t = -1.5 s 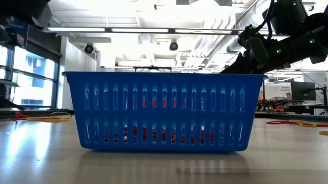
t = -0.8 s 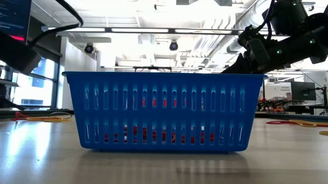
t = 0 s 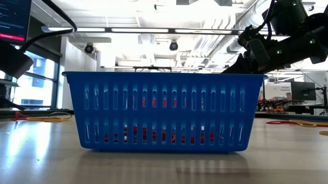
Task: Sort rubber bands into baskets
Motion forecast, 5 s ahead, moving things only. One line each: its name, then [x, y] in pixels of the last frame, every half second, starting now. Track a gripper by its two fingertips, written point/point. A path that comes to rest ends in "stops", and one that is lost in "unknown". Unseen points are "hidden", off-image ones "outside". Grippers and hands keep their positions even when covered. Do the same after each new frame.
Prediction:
white rubber band: hidden hidden hidden hidden hidden hidden hidden [27, 89] [85, 80] [133, 71] [153, 77]
robot's left gripper: outside outside outside outside outside outside outside [41, 69]/[41, 69] [98, 55]/[98, 55] [133, 49]/[133, 49] [148, 52]/[148, 52]

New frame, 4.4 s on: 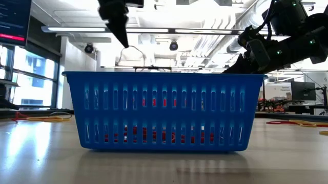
white rubber band: [129, 71] [152, 75] [159, 86] hidden hidden hidden hidden hidden hidden hidden hidden
robot's left gripper: [128, 48]/[128, 48] [146, 52]/[146, 52] [155, 64]/[155, 64] [160, 79]/[160, 79] [160, 92]/[160, 92] [159, 94]/[159, 94] [154, 100]/[154, 100] [155, 100]/[155, 100] [153, 101]/[153, 101] [150, 101]/[150, 101] [155, 89]/[155, 89]

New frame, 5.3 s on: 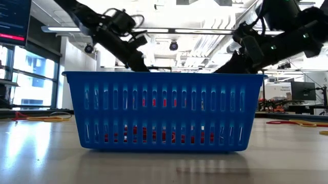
red rubber band: [293, 123] [293, 123] [293, 123] [293, 123] [293, 123] [293, 123] [287, 121] [262, 112] [255, 100] [249, 88] [247, 82]
yellow rubber band: [303, 123] [303, 123] [303, 123] [303, 123] [303, 123] [303, 123] [301, 123] [293, 122] [289, 123] [286, 124] [285, 124]
robot's left gripper: [152, 75]/[152, 75] [151, 64]/[151, 64] [149, 61]/[149, 61] stops
robot's right gripper: [211, 76]/[211, 76] [214, 76]/[214, 77] [255, 91]/[255, 91] [265, 101]/[263, 99] [271, 119]/[268, 116] [272, 125]/[269, 123] [263, 121]/[263, 121] [248, 96]/[248, 96] [249, 78]/[249, 78] [246, 63]/[246, 63] [246, 56]/[246, 56]

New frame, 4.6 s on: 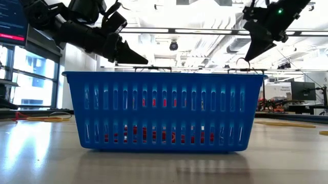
red rubber band: [248, 85] [247, 81] [246, 77] [222, 53] [215, 46] [200, 34] [142, 35] [166, 62] [172, 89] [175, 97] [175, 100]
robot's left gripper: [148, 62]/[148, 62] [148, 62]/[148, 62] [148, 59]/[148, 59] [144, 50]/[144, 50] [141, 46]/[141, 46] stops
robot's right gripper: [246, 61]/[246, 61] [246, 55]/[246, 55] [240, 47]/[240, 47] [221, 16]/[221, 16] outside outside outside [169, 24]/[169, 24] [174, 51]/[174, 51] [174, 64]/[174, 64] [170, 74]/[170, 74]

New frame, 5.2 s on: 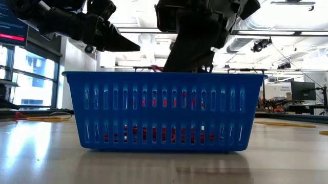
red rubber band: [175, 104] [173, 132] stops
robot's right gripper: [168, 71]/[168, 72] [169, 64]/[169, 77] [182, 65]/[182, 65] [184, 63]/[184, 63] [242, 80]/[242, 80] [267, 103]/[267, 103] [272, 119]/[273, 118] [271, 126]/[272, 126] [256, 118]/[256, 118] [212, 90]/[212, 90] [190, 74]/[190, 74]

